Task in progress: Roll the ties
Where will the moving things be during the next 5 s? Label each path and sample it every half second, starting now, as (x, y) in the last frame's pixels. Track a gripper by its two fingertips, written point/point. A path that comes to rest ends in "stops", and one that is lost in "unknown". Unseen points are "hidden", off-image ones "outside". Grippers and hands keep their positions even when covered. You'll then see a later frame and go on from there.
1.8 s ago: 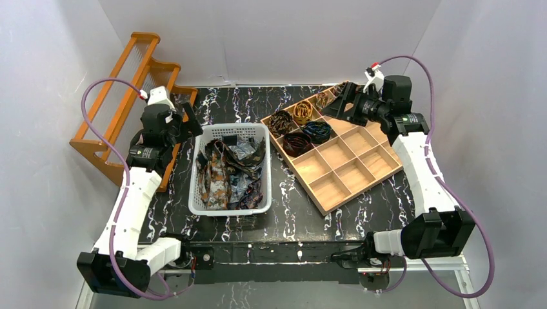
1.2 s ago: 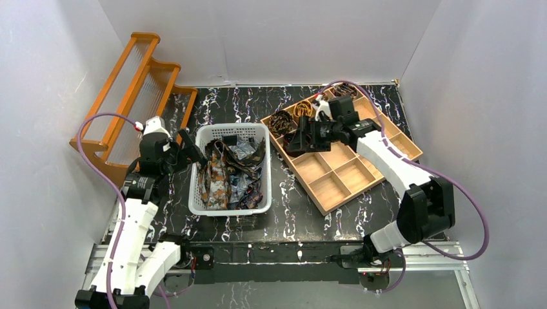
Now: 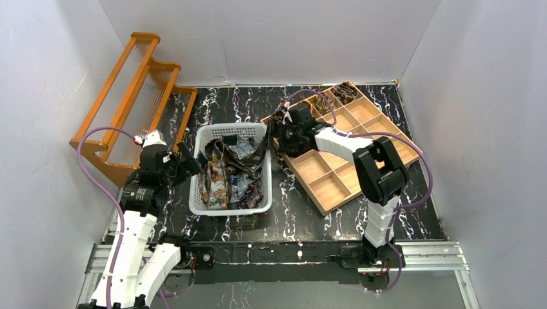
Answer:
wooden compartment tray: (339, 143) (339, 143) (340, 142) (341, 136) (342, 129) stops
white plastic basket: (231, 168) (231, 168) (231, 168) (231, 168) (231, 168) (231, 168) (231, 168) (231, 168) (220, 136) (210, 114) (209, 114)
orange and grey patterned tie: (217, 178) (217, 178) (217, 178) (217, 178) (217, 178) (217, 178) (217, 178) (217, 178) (206, 146) (198, 122) (197, 121)
robot's left gripper: (174, 175)/(197, 164) (175, 175)/(199, 164) (178, 175)/(201, 164) (180, 175)/(202, 164) (181, 175)/(203, 164) (183, 179)/(205, 168) (184, 183)/(206, 172) (173, 184)/(196, 171) (156, 184)/(179, 166) (159, 183)/(182, 167) (180, 181)/(202, 170)
robot's right gripper: (261, 148)/(279, 150) (278, 142)/(298, 144) (298, 153)/(317, 158) (299, 137)/(316, 144) (298, 125)/(315, 134) (292, 127)/(309, 135) (278, 182)/(294, 178) (243, 254)/(255, 235) (216, 195)/(236, 184) (199, 172)/(217, 162) (233, 144)/(252, 137)

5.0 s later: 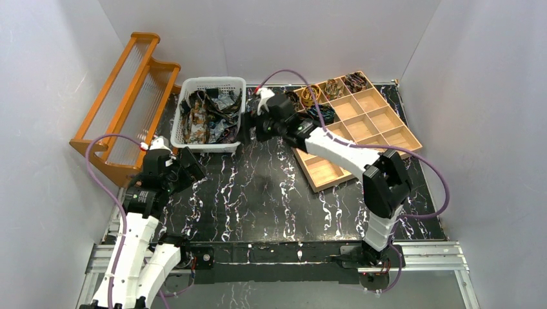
robot's left gripper: (183, 181)/(205, 170) (195, 177)/(215, 168) (196, 178)/(217, 168) (196, 178)/(216, 169) (194, 178)/(215, 170) (193, 177)/(215, 169) (193, 176)/(215, 169) stops
robot's right gripper: (236, 138)/(255, 132) (246, 121)/(266, 118) (253, 118)/(273, 116) (253, 119)/(273, 117) (278, 127)/(301, 125) (292, 178)/(315, 178) (274, 178)/(295, 175) (249, 146)/(269, 142) (252, 137)/(272, 134) (263, 124)/(283, 123) (271, 120)/(291, 120)

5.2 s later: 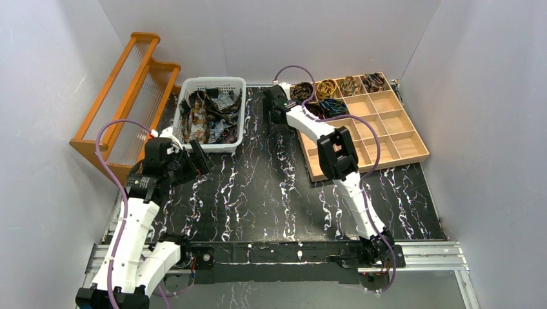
robot's left gripper: (192, 173)/(213, 165) (190, 148)/(214, 142) (198, 125)/(213, 124) (204, 118)/(207, 119) (210, 111)/(210, 111) (214, 118)/(216, 118) (201, 126)/(221, 129) (197, 132)/(211, 135) (215, 124)/(216, 124) (228, 135)/(237, 135) (229, 136)/(241, 136)
robot's right gripper: (270, 120)/(290, 120) (273, 124)/(294, 124) (280, 139)/(300, 141) (279, 145)/(298, 147) (280, 151)/(298, 153) (278, 155)/(296, 158) (278, 156)/(295, 160) (275, 157)/(292, 161) stops

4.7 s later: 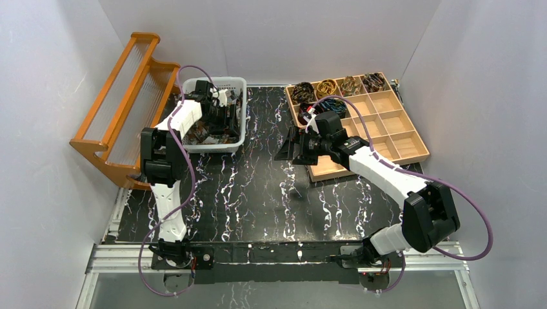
orange and grey patterned tie: (204, 128) (205, 129) (209, 125) (209, 124) (211, 127) (214, 101) (276, 145) (286, 188) (273, 207) (267, 209) (268, 210)
robot's left gripper: (229, 136)/(240, 135) (230, 138)/(242, 139) (236, 136)/(236, 136) (226, 120)/(227, 120) (230, 128)/(231, 128) (228, 95)/(228, 95) (296, 131)/(297, 131) (295, 173)/(296, 173) (239, 191)/(253, 191) (210, 205)/(231, 198) (205, 196)/(227, 189)
robot's right gripper: (275, 157)/(292, 162) (274, 160)/(292, 164) (275, 161)/(292, 166) (275, 161)/(292, 166) (274, 162)/(291, 167) (276, 159)/(293, 164) (300, 143)/(321, 150) (312, 147)/(333, 152) (291, 182)/(309, 185) (277, 221)/(298, 218) (270, 229)/(292, 225)

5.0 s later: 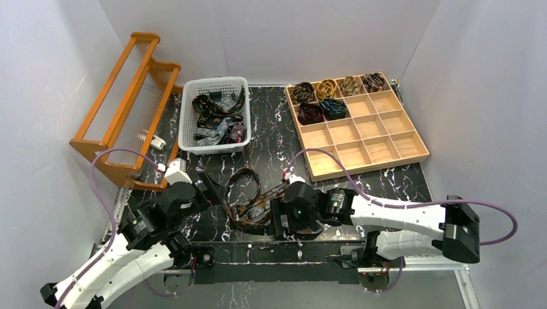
orange and grey patterned tie: (268, 210) (268, 210) (268, 210) (268, 209) (269, 209) (272, 206) (280, 197) (284, 190) (282, 196) stops
robot's left gripper: (204, 196)/(226, 189) (206, 199)/(229, 193) (214, 195)/(238, 192) (231, 189)/(255, 194) (246, 184)/(266, 189) (249, 182)/(261, 185) (266, 172)/(266, 172) (235, 192)/(241, 190) (212, 196)/(230, 185) (203, 205)/(220, 190) (205, 210)/(220, 194)
robot's right gripper: (270, 231)/(292, 227) (278, 224)/(301, 226) (290, 226)/(308, 238) (302, 228)/(317, 242) (305, 222)/(310, 227) (318, 207)/(318, 207) (340, 199)/(340, 199) (340, 190)/(355, 206) (317, 179)/(331, 190) (303, 191)/(315, 199) (305, 192)/(315, 200)

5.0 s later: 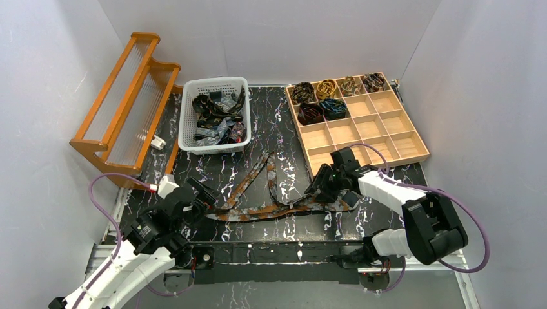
orange and grey patterned tie: (279, 197) (280, 197) (284, 197) (288, 196) (289, 196) (289, 196) (290, 195) (292, 195) (295, 197) (298, 197) (300, 200)
robot's left gripper: (205, 210)/(220, 194) (205, 210)/(221, 194) (206, 209)/(220, 192) (230, 197)/(251, 194) (251, 196)/(266, 202) (252, 193)/(264, 199) (259, 196)/(259, 196) (259, 202)/(259, 202) (253, 214)/(253, 214) (234, 202)/(234, 202) (230, 203)/(230, 203)
robot's right gripper: (305, 192)/(314, 200) (318, 194)/(318, 194) (349, 204)/(349, 204) (349, 195)/(349, 195) (348, 194)/(348, 194) (348, 194)/(348, 194) (348, 192)/(348, 192) (360, 186)/(360, 186) (370, 197)/(370, 197) (380, 195)/(380, 195) (387, 194)/(387, 195)

